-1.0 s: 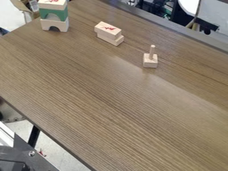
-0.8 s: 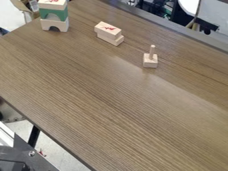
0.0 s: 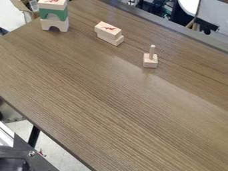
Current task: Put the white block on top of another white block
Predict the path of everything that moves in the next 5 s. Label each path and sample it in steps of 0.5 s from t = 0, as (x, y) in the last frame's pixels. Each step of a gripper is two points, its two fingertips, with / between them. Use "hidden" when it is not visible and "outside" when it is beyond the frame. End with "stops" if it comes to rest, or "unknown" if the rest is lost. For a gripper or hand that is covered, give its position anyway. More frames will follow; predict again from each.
white wooden block with red mark: (53, 3) (53, 3) (53, 3) (53, 3) (54, 3) (56, 2) hidden (77, 0) (89, 4) (95, 9) (98, 16)
black robot gripper: outside outside outside outside (48, 10)/(53, 0) (51, 9)/(56, 0) outside (72, 4)/(78, 0) (82, 11)/(89, 2) (88, 16)/(95, 6) (91, 22)/(99, 12)

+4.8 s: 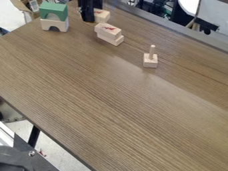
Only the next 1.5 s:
white wooden block with red mark: (97, 15) (100, 18) (104, 22) (107, 25)
black robot gripper: (90, 21)/(97, 11) (94, 23)/(102, 13) (98, 24)/(106, 16) (101, 25)/(110, 17)

